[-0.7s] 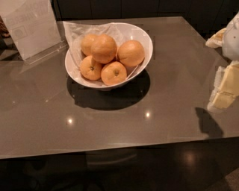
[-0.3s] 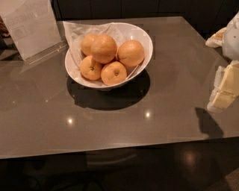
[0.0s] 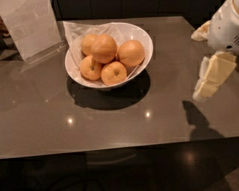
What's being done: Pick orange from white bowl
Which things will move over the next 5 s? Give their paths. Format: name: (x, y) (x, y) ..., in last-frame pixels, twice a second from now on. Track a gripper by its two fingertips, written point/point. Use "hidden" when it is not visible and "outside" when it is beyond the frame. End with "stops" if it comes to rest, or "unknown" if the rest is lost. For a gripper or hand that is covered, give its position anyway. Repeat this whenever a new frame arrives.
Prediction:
white gripper with yellow padded fingers: (197, 98)/(193, 37) (173, 84)/(168, 29) (165, 78)/(160, 26) (159, 77)/(155, 26) (140, 75)/(137, 31) (123, 71)/(121, 32) (119, 71)/(117, 33) (112, 71)/(109, 33) (103, 68)/(101, 33) (97, 64)/(97, 34) (95, 62)/(97, 35)

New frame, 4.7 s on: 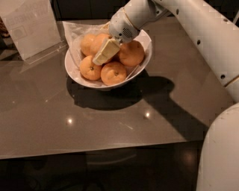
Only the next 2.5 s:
large orange: (103, 48) (102, 48) (102, 49) (103, 48) (108, 43) (113, 39)
white gripper with yellow padded fingers: (96, 62)/(97, 34) (95, 62)/(97, 35) (95, 61)/(97, 35) (97, 60)/(97, 34) (102, 58)/(100, 29) (107, 56)/(104, 25)

